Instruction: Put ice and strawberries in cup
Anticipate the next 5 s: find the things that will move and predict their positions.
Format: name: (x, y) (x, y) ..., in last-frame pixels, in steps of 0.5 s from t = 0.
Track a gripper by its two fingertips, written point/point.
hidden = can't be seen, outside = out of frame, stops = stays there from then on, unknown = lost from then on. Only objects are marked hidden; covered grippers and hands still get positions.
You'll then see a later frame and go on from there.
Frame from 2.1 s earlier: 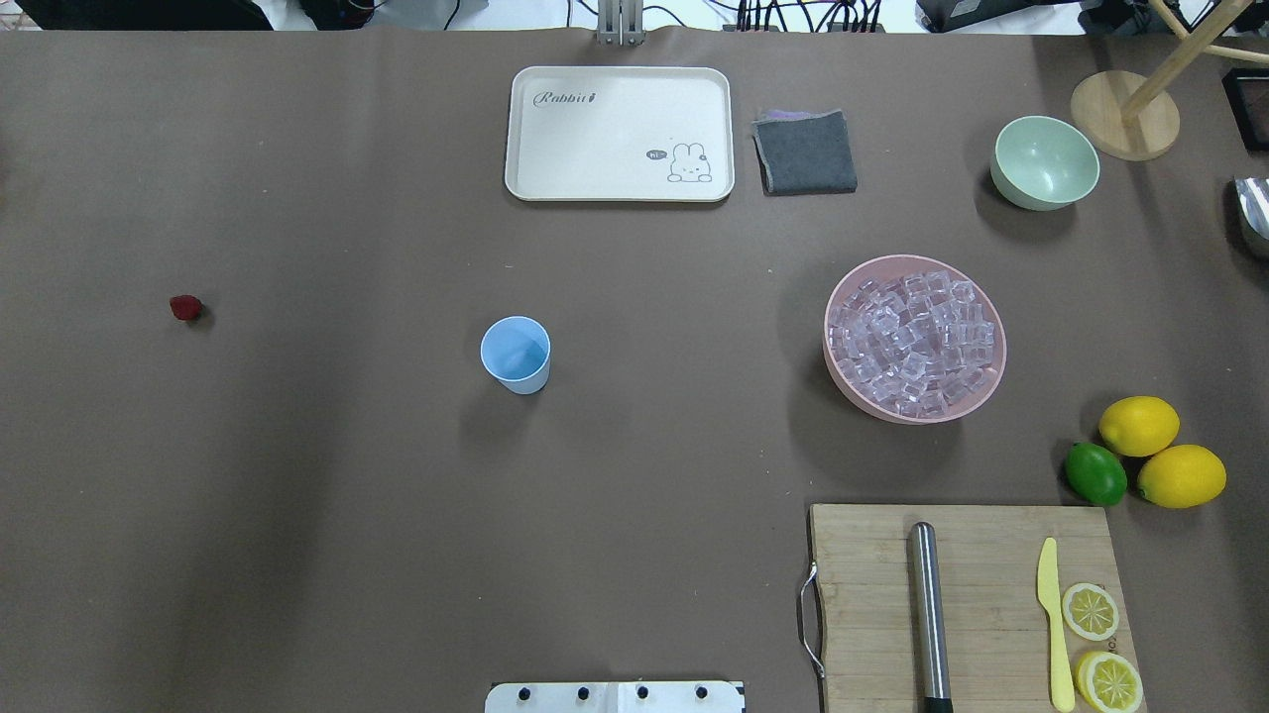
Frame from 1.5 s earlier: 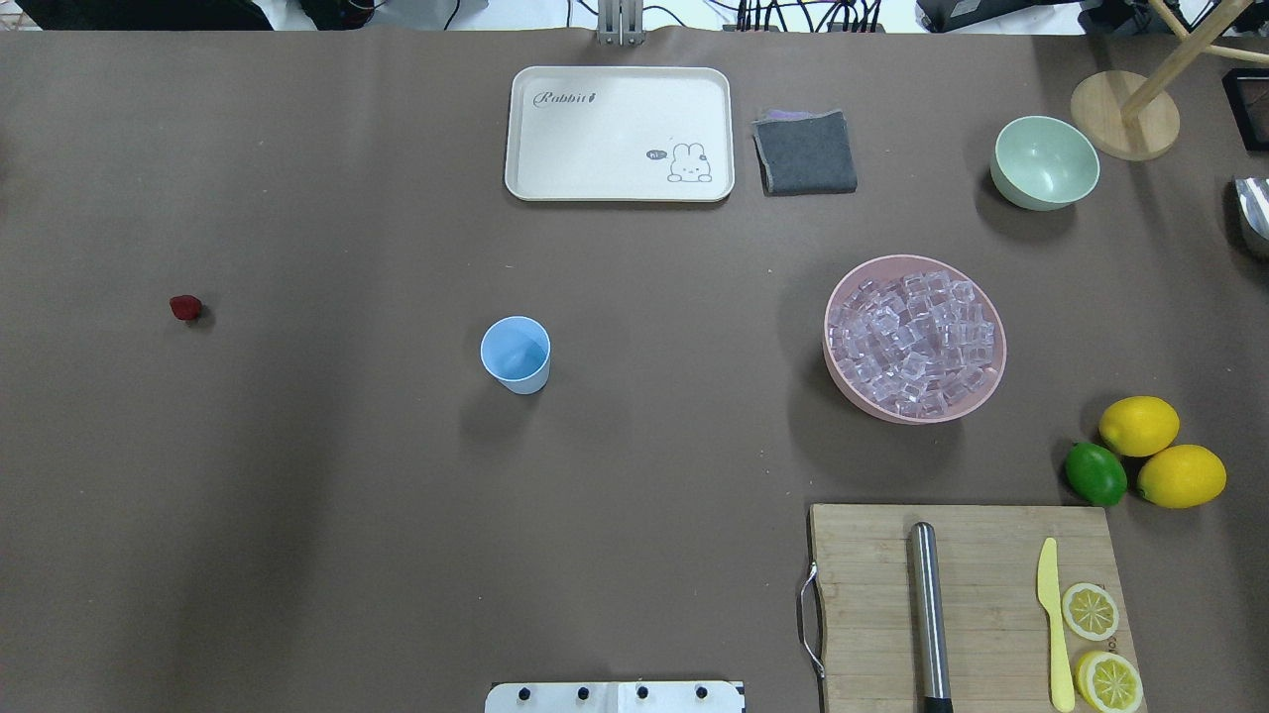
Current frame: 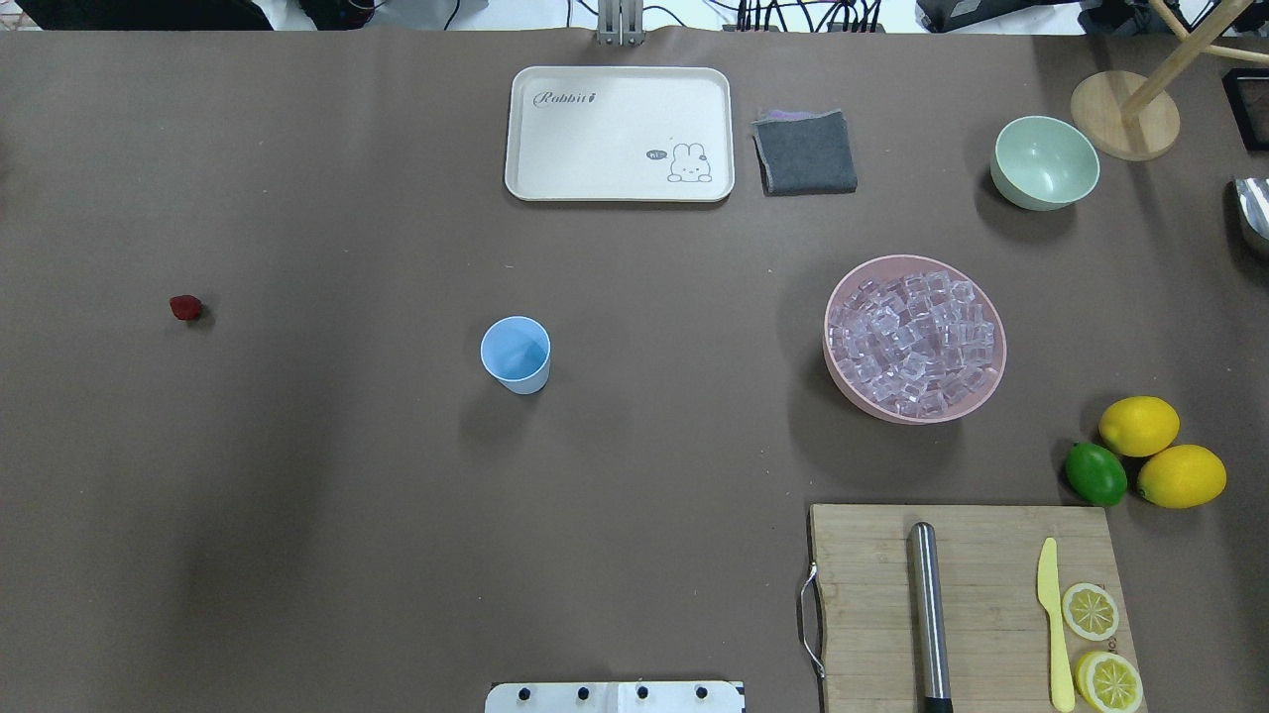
robot's right gripper: outside outside (1225, 273)/outside (1021, 282)/(1104, 298) (918, 326)/(998, 337) (891, 361)/(968, 371) (887, 367)/(954, 375) (890, 354)/(943, 360) (891, 364)/(936, 368) (902, 356)/(926, 359) (872, 319)/(896, 323)

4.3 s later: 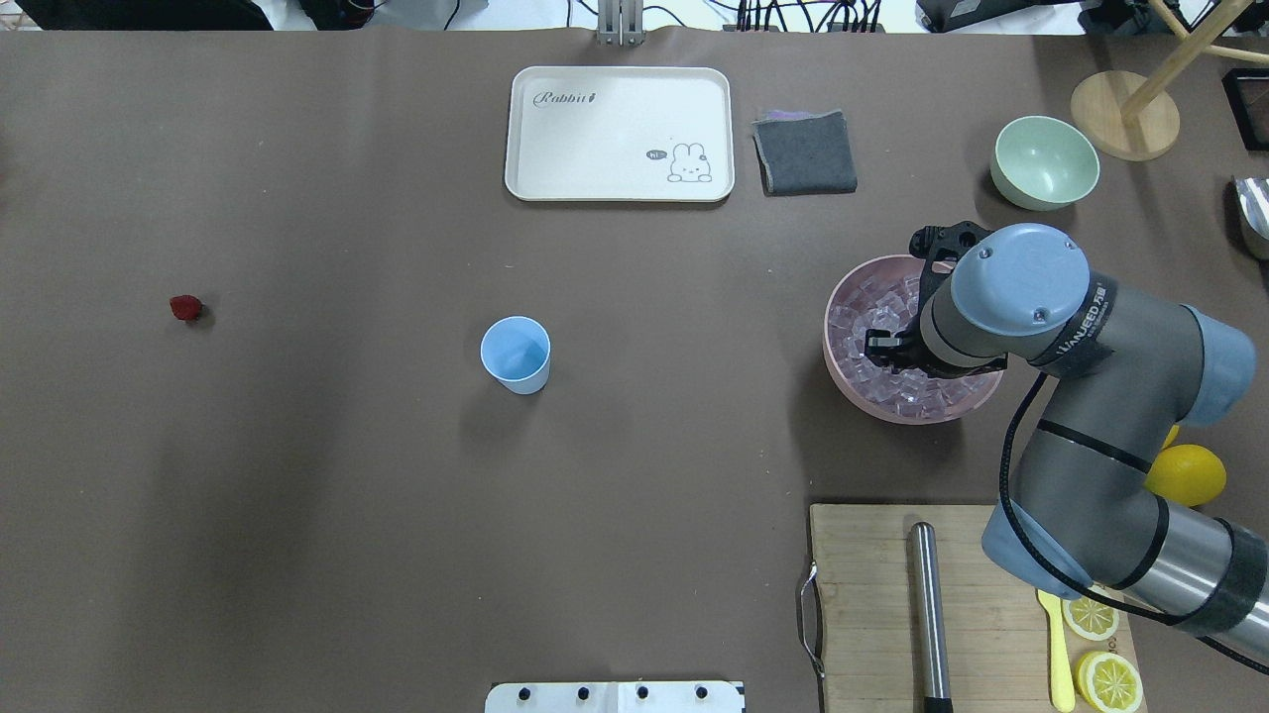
robot's right gripper: (894, 364)/(932, 368) (897, 341)/(921, 344) (816, 303)/(841, 307) (658, 313)/(684, 316) (546, 317)/(571, 322) (501, 325)/(525, 331) (475, 306)/(539, 324) (562, 257)/(642, 277) (745, 248)/(826, 261) (856, 280)/(935, 282) (869, 318)/(940, 322)

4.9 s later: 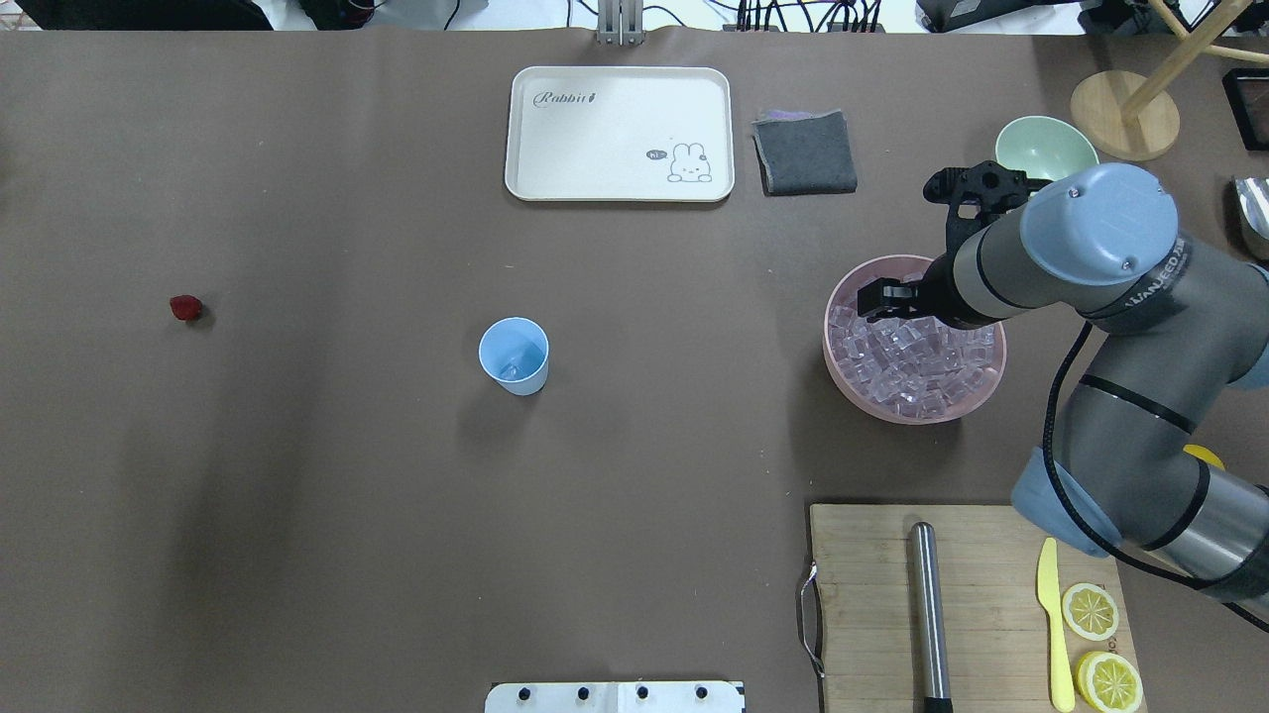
clear ice cube: (888, 355) (888, 355) hidden hidden hidden hidden hidden hidden hidden hidden (525, 358)
robot's right gripper: (872, 313)/(944, 316) (842, 337)/(913, 358) (840, 346)/(903, 366) (847, 359)/(884, 370) (851, 362)/(875, 369) (837, 332)/(861, 340) (724, 297)/(750, 305) (540, 279)/(565, 290) (492, 311)/(516, 321) (483, 299)/(529, 319) (520, 284)/(598, 313)

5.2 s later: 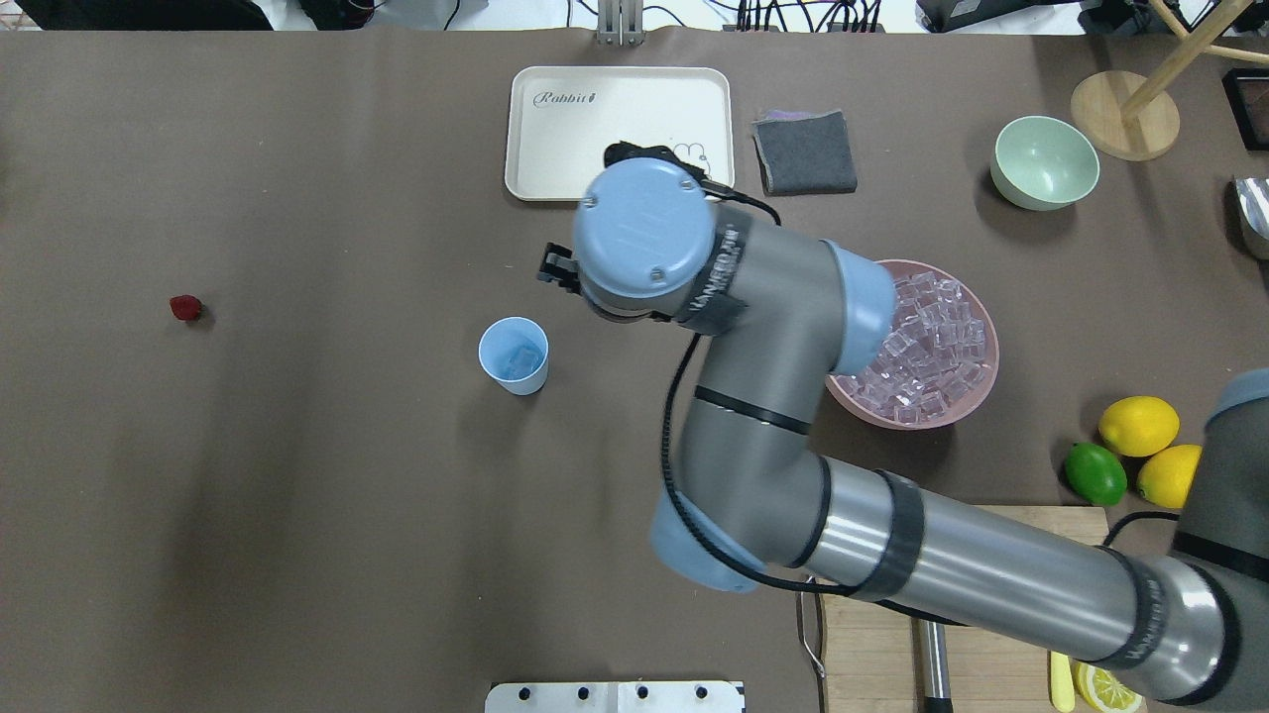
clear ice cube: (876, 345) (876, 345) (876, 345) (876, 345) (876, 345) (876, 345) (876, 345) (876, 345) (872, 337) (823, 321) (767, 311)
robot's right gripper: (575, 282)/(654, 309) (721, 298)/(800, 313) (826, 305)/(906, 317) (880, 293)/(958, 304) (863, 318)/(931, 325) (863, 337)/(920, 341) (869, 341)/(915, 343) (874, 344)/(908, 345) (875, 334)/(900, 334) (837, 309)/(863, 312) (689, 298)/(714, 307)

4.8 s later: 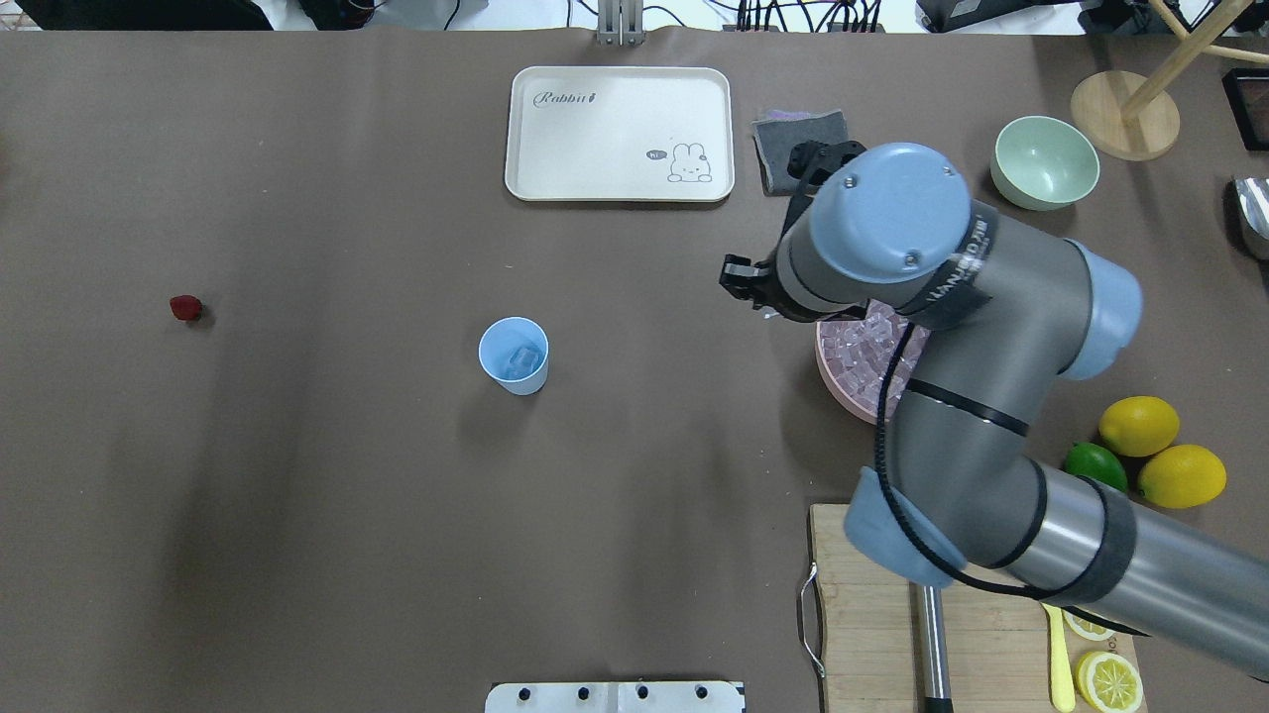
clear ice cube: (767, 311) hidden hidden hidden (506, 364) stops
robot's left gripper: outside outside outside outside outside outside outside/(28, 219) (67, 210)/(129, 229) (121, 230)/(184, 251) (149, 244)/(209, 268) (156, 268)/(212, 293)
robot's right gripper: (759, 300)/(785, 306) (587, 305)/(612, 315) (509, 331)/(533, 342) (487, 326)/(541, 350) (589, 288)/(661, 324) (814, 287)/(902, 302) (988, 241)/(1083, 240) (1228, 269)/outside outside outside outside

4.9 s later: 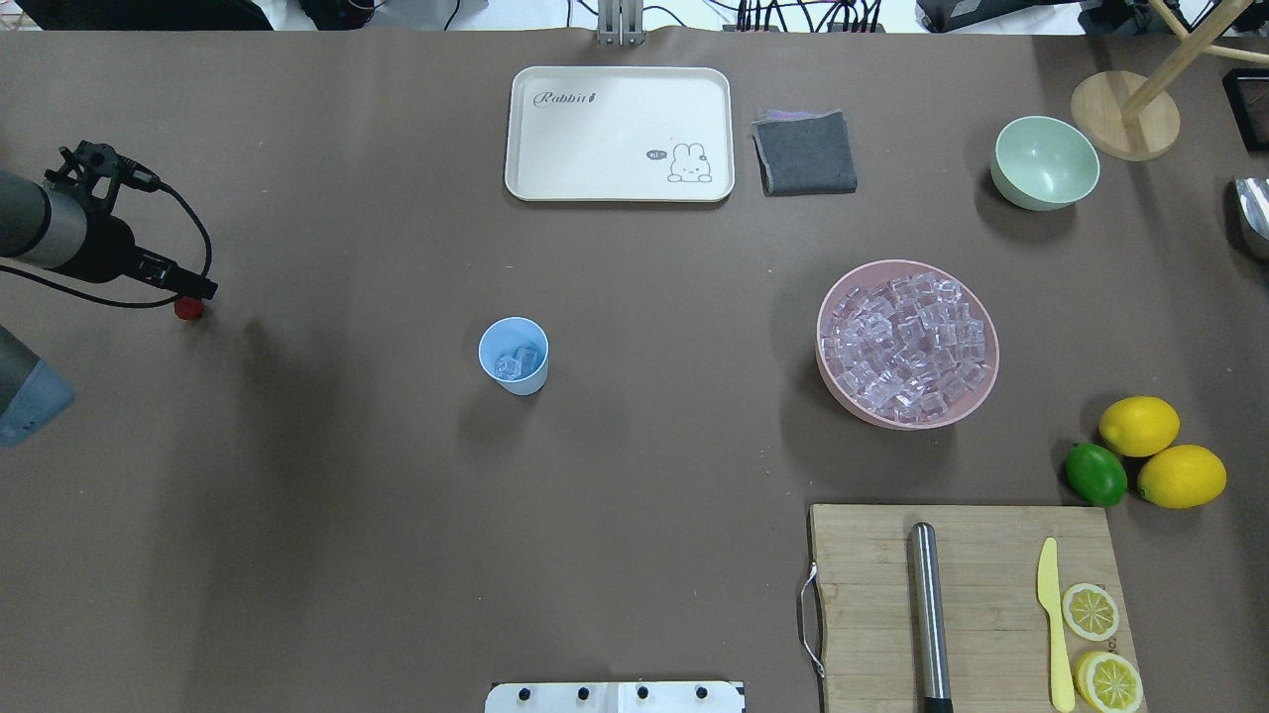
red strawberry: (186, 307) hidden hidden hidden hidden (190, 307) (229, 299) (350, 317) (474, 343) (508, 354) (516, 360)
robot's left gripper: (158, 266)/(214, 291) (149, 281)/(200, 306) (162, 289)/(203, 309) (170, 291)/(208, 311) (174, 295)/(212, 314) (187, 300)/(209, 311) (219, 291)/(238, 299) (343, 309)/(362, 311) (486, 339)/(506, 338) (505, 340)/(525, 339) (480, 340)/(534, 337)

